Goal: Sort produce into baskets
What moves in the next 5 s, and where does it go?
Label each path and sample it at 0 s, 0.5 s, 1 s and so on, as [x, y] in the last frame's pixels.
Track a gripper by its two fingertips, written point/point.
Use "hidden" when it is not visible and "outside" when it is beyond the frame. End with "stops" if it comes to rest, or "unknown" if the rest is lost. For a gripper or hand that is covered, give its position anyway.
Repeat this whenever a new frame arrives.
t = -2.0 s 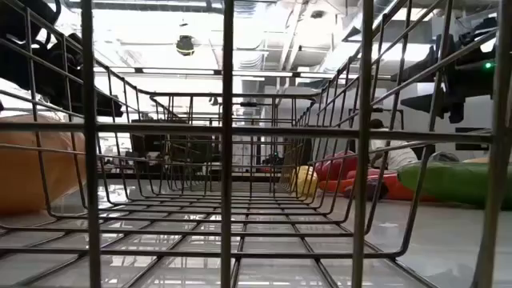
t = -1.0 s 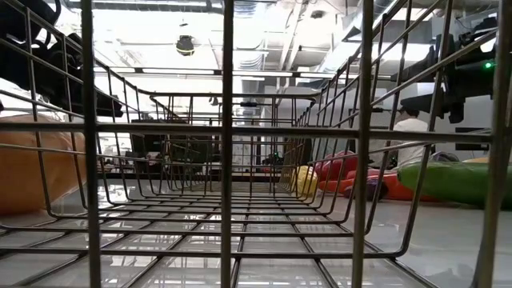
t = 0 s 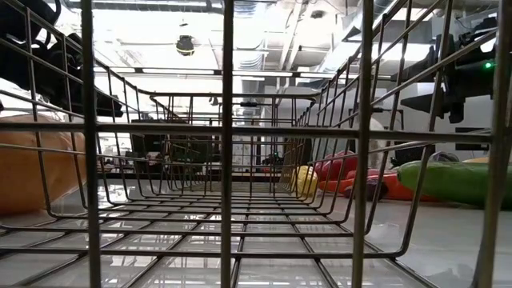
robot's left gripper: [123, 115]/[121, 109] [123, 115]/[121, 109] [123, 115]/[121, 109] [125, 111]/[124, 103] [132, 90]/[136, 70] [133, 86]/[137, 66] [134, 74]/[139, 55] [151, 70]/[151, 48] [159, 34]/[147, 4] [136, 12]/outside [50, 62]/[32, 23]
robot's right gripper: [391, 81]/[402, 104] [391, 81]/[402, 104] [391, 81]/[402, 104] [391, 81]/[402, 104] [391, 81]/[402, 104] [392, 69]/[401, 96] [390, 73]/[399, 96] [381, 96]/[388, 116] [382, 62]/[379, 95] outside/[387, 30] outside/[390, 20]

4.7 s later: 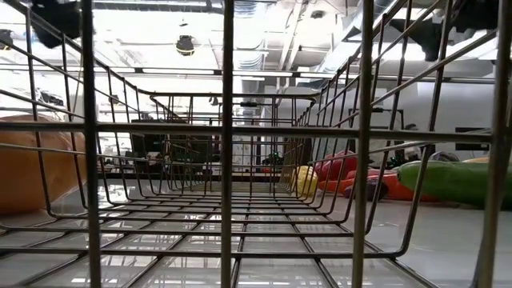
orange-brown potato: [28, 164] [28, 164] [28, 164] [28, 164] [28, 164] [28, 164] [34, 164] [11, 157] [1, 157] [28, 144] [96, 100]
robot's left gripper: [97, 29]/outside [31, 102]/[5, 77] outside outside [17, 140]/outside [68, 135]/[34, 96] [61, 155]/[20, 127] outside outside outside outside

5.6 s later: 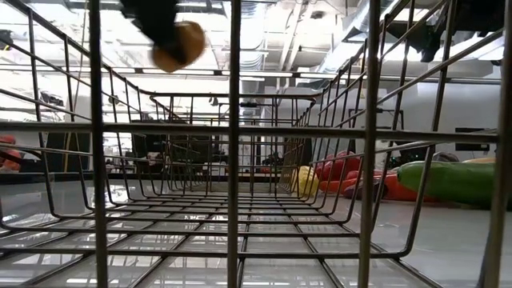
orange-brown potato: [178, 46] [217, 107] [223, 165] [217, 168] stops
green cucumber: [464, 183] [464, 183] [464, 183] [464, 183] [464, 183] [464, 183] [470, 185] [420, 129] [369, 72] [318, 16] [269, 77]
robot's left gripper: [172, 50]/[181, 59] [215, 66]/[226, 69] [225, 9]/[233, 13] [228, 3]/outside outside outside outside [213, 3]/outside outside outside outside
robot's right gripper: outside/[383, 26] [388, 2]/[381, 38] [362, 56]/[366, 80] [366, 67]/[364, 91] [387, 127]/[374, 133] [459, 124]/[430, 127] [500, 189]/[461, 172] [508, 194]/[480, 180] [457, 103]/[441, 95] outside/[292, 3] outside/[275, 15]

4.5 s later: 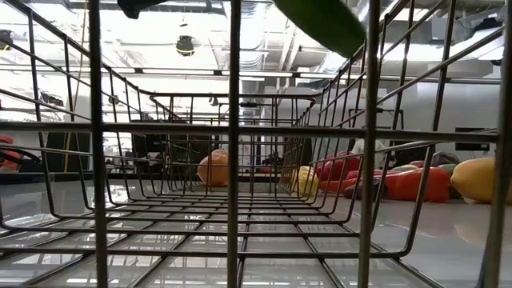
green cucumber: [318, 16] [269, 77] [220, 137] [191, 173] [191, 173] [192, 172] [210, 151] [224, 103] [244, 88] [259, 145] [262, 174]
robot's right gripper: outside/[292, 3] outside/[275, 15] outside/[275, 0] [211, 60]/[207, 69] [175, 122]/[165, 114] [192, 166]/[178, 152] [215, 199]/[202, 185] [206, 112]/[197, 107] [219, 72]/[219, 70] [256, 97]/[256, 95] [309, 62]/[310, 62]

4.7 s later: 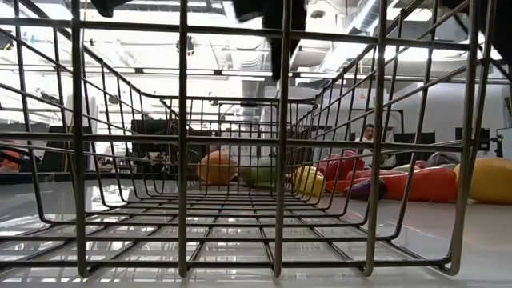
green cucumber: [262, 174] [262, 174] [261, 175] [261, 175] [261, 175] [257, 175] [246, 173] [240, 173] stops
red chili pepper: [376, 180] [377, 180] [378, 180] [375, 169] [354, 115] [301, 102] [243, 164] [231, 177] stops
orange carrot: [402, 185] [402, 185] [402, 185] [402, 185] [402, 185] [402, 185] [402, 185] [402, 185] [402, 185] [398, 181] [357, 179]
robot's right gripper: [279, 80]/[279, 79] [334, 82]/[336, 83] [364, 158]/[366, 156] [378, 194]/[377, 187] [367, 147]/[368, 145] [270, 40]/[279, 46] [276, 63]/[285, 74] [356, 128]/[360, 134] [383, 170]/[387, 173] [403, 197]/[402, 195] [364, 109]/[370, 108]

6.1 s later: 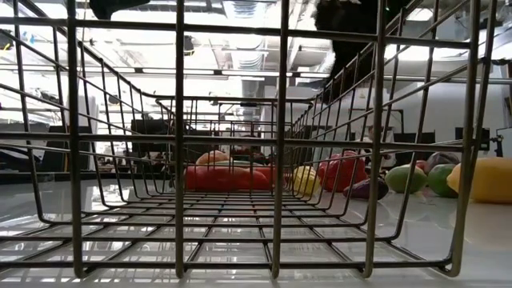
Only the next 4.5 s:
small purple eggplant: [366, 190] [367, 190] [368, 190] [370, 189] [372, 189] [371, 189] [370, 189] [370, 179] [374, 128] [297, 75]
robot's right gripper: [318, 100]/[326, 104] [343, 137]/[349, 143] [350, 198]/[356, 192] [360, 166]/[362, 165] [361, 115]/[362, 118] [378, 180]/[372, 175] [366, 193]/[359, 188] [363, 192]/[361, 189] [363, 136]/[362, 135] [269, 55]/[271, 57]

